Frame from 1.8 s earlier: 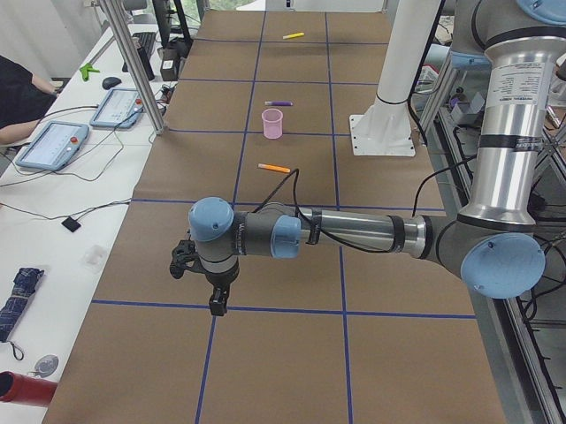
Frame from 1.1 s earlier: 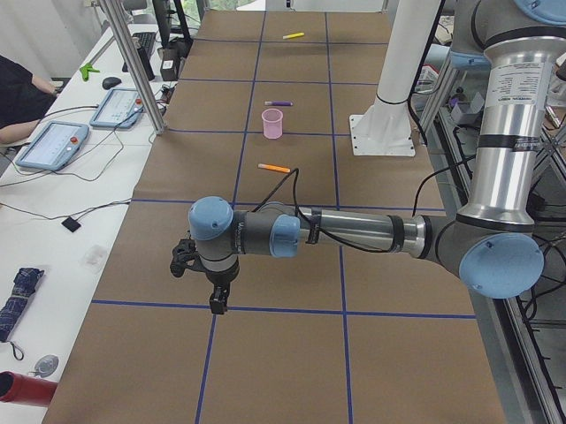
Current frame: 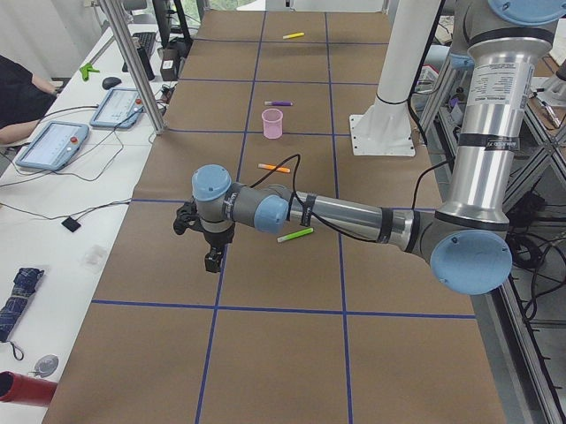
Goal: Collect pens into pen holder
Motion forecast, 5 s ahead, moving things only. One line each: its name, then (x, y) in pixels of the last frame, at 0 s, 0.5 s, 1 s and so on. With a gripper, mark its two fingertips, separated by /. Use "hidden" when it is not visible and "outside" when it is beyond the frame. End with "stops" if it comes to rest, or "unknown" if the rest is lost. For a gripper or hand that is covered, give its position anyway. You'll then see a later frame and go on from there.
robot's left gripper: (218, 270)/(228, 244) (239, 255)/(241, 231) (269, 238)/(264, 217) (290, 238)/(283, 219) (293, 242)/(287, 224) (290, 241)/(285, 227) (290, 243)/(286, 230) (290, 243)/(287, 232) (290, 245)/(287, 234) stops

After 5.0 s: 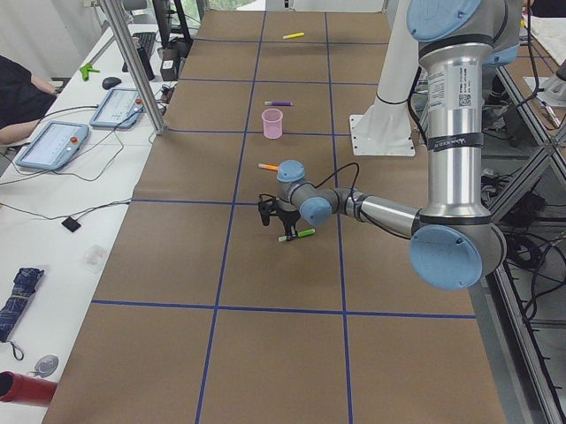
green pen: (297, 235) (281, 209) (266, 183) (255, 156) (243, 130) (234, 106) (235, 103) (236, 99) stops
robot's left gripper: (289, 241)/(288, 237) (281, 221)/(280, 217) (257, 187)/(256, 183) (238, 151)/(237, 147) (226, 125)/(224, 121) (226, 110)/(224, 106) (229, 103)/(228, 99) stops
robot's right gripper: (287, 10)/(287, 4) (284, 10)/(284, 4) (283, 15)/(283, 9) (280, 30)/(279, 24) (282, 38)/(279, 32) (285, 39)/(281, 33) (287, 40)/(283, 33) (289, 41)/(285, 35) stops

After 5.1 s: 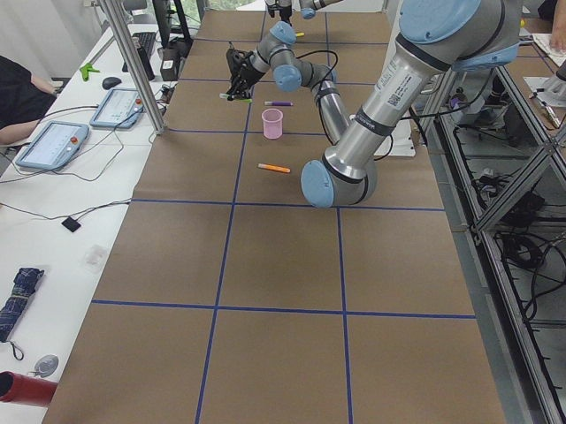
green pen: (236, 97) (236, 97) (236, 97) (238, 98) (243, 100) (249, 102) (253, 103) (257, 105) (260, 108) (265, 115) (271, 123)
yellow pen: (294, 35) (294, 35) (294, 35) (292, 34) (285, 27) (278, 21) (274, 18) (273, 18) (272, 18) (270, 16) (268, 13)
robot's left gripper: (229, 101)/(228, 97) (229, 101)/(228, 97) (229, 101)/(228, 97) (229, 101)/(228, 97) (230, 101)/(229, 97) (240, 106)/(239, 102) (248, 103)/(247, 100) (249, 106)/(248, 103) (254, 109)/(253, 105) (260, 112)/(259, 109) (261, 112)/(260, 104)
robot's right gripper: (289, 41)/(287, 37) (289, 41)/(287, 38) (289, 41)/(287, 39) (289, 40)/(288, 39) (283, 36)/(282, 34) (272, 24)/(272, 23) (266, 21)/(266, 20) (266, 21)/(265, 20) (265, 21)/(265, 20) (263, 18)/(263, 17) (260, 16)/(260, 15)

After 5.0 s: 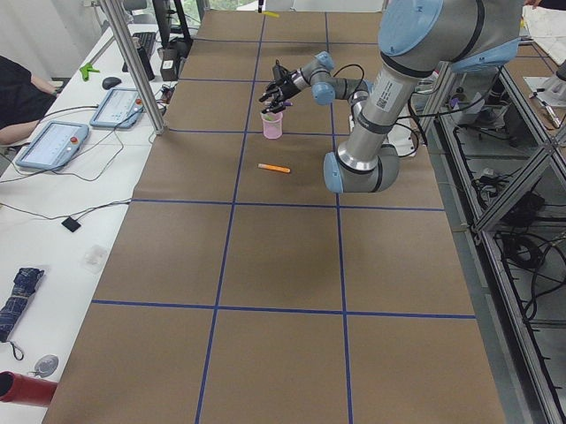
yellow pen: (268, 13) (265, 11) (262, 9) (261, 13) (258, 21) (255, 29) (254, 33) stops
robot's left gripper: (261, 112)/(260, 104) (267, 104)/(266, 89) (261, 116)/(261, 102) (259, 136)/(262, 125) (263, 153)/(267, 141) (262, 164)/(266, 152) (261, 168)/(266, 156) (262, 170)/(266, 161) (263, 172)/(266, 164) stops
robot's right gripper: (260, 16)/(260, 15) (259, 12)/(259, 11) (254, 11)/(254, 10) (252, 16)/(252, 15) (248, 24)/(249, 24) (246, 31)/(246, 30) (245, 35)/(246, 34) stops

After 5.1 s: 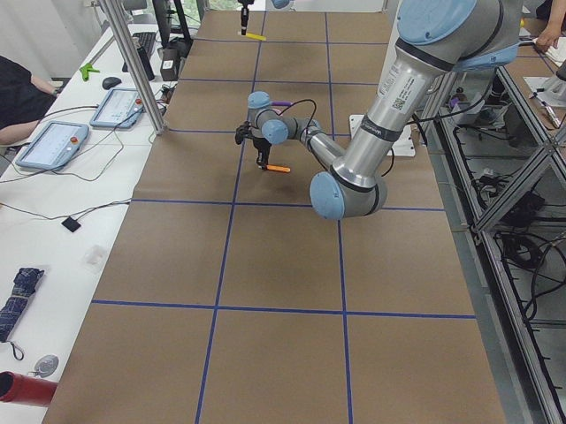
orange pen: (274, 168) (267, 164) (260, 160) (256, 158) (252, 150) (247, 142) (244, 137) (244, 137) (244, 135) (241, 121) (239, 107)
yellow pen: (253, 36) (250, 41) (247, 49) (251, 72) hidden hidden hidden hidden (266, 117) (268, 120) (270, 123)
robot's left gripper: (265, 170)/(266, 167) (258, 165)/(259, 162) (249, 162)/(250, 159) (246, 160)/(247, 157) (238, 147)/(239, 144) (234, 140)/(234, 137) (233, 140)/(233, 137) (232, 140)/(233, 137) (232, 140)/(233, 136) (232, 132)/(233, 128) (226, 111)/(227, 107)
robot's right gripper: (244, 38)/(244, 37) (242, 36)/(242, 35) (238, 48)/(238, 48) (242, 72)/(242, 70) (248, 85)/(248, 84) (257, 97)/(257, 95) (260, 101)/(260, 99) (260, 104)/(260, 102) (260, 107)/(260, 102) (261, 106)/(261, 95) (256, 94)/(257, 85)

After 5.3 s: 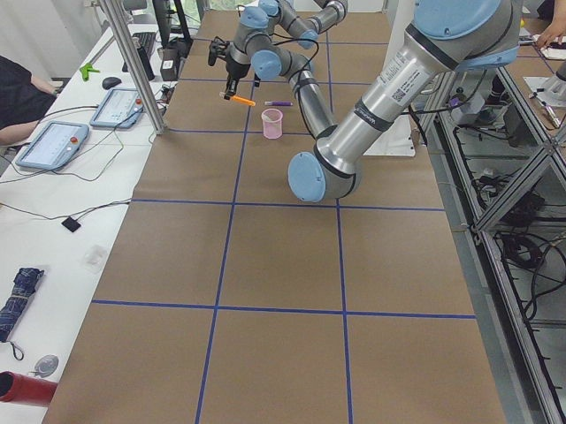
orange pen: (238, 99) (248, 98) (257, 96) (257, 95) (255, 98) (256, 103) (261, 106) (264, 112) (267, 116) (269, 120) (271, 123)
robot's left gripper: (226, 100)/(227, 97) (233, 94)/(233, 91) (250, 95)/(250, 92) (249, 94)/(249, 92) (247, 97)/(247, 94) (247, 102)/(247, 100) (252, 105)/(252, 103) (256, 108)/(256, 105) (254, 102)/(256, 89) (244, 108)/(248, 94) (239, 113)/(244, 99)
robot's right gripper: (257, 88)/(259, 79) (260, 86)/(261, 76) (261, 89)/(264, 78) (263, 93)/(265, 82) (268, 99)/(269, 88) (270, 102)/(272, 91) (270, 102)/(272, 91) (270, 104)/(271, 93) (270, 106)/(271, 95) (271, 109)/(273, 98) (273, 111)/(275, 102)

